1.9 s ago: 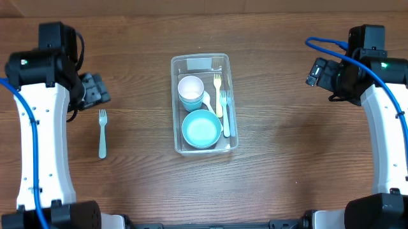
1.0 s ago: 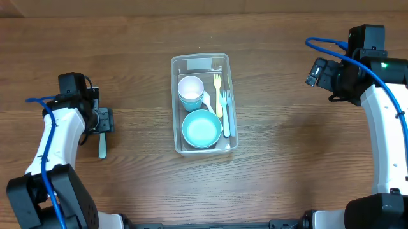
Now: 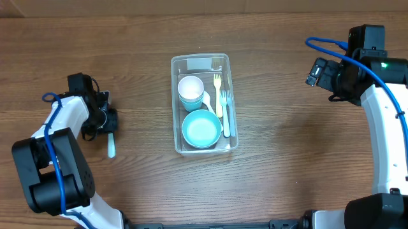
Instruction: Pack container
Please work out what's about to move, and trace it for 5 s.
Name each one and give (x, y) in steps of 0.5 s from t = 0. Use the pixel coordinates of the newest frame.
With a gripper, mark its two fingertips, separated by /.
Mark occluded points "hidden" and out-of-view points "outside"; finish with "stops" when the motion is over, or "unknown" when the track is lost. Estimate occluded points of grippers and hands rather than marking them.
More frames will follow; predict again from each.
light blue plastic fork: (110, 132) (126, 107) (164, 80) (221, 83) (210, 105) stops
robot's left gripper: (107, 128)/(110, 128) (108, 114)/(109, 114) (164, 74)/(165, 73) (219, 74)/(223, 73) (188, 55)/(217, 45) (99, 44)/(128, 28) (94, 46)/(124, 31) stops
robot's right gripper: (311, 78)/(344, 92) (311, 78)/(344, 92) (311, 78)/(344, 92) (311, 78)/(344, 92) (311, 78)/(344, 92) (311, 78)/(344, 92) (311, 78)/(344, 92) (344, 79)/(386, 95) (346, 126)/(385, 129) (312, 120)/(344, 122) (302, 122)/(332, 125)

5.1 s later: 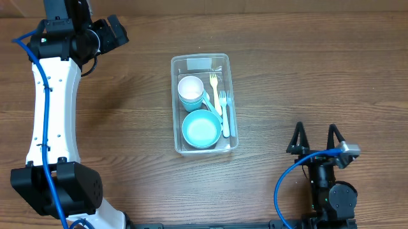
robot's left gripper: (94, 46)/(123, 31) (94, 46)/(123, 31) (94, 46)/(123, 31) (94, 46)/(123, 31) (67, 36)/(110, 22) (34, 209)/(92, 204) (68, 166)/(112, 158) (93, 128)/(134, 129) (98, 132)/(135, 132) (92, 135)/(129, 131) (91, 136)/(127, 131)
robot's right gripper: (299, 123)/(329, 126) (286, 129)/(321, 124) (285, 129)/(320, 124) stops

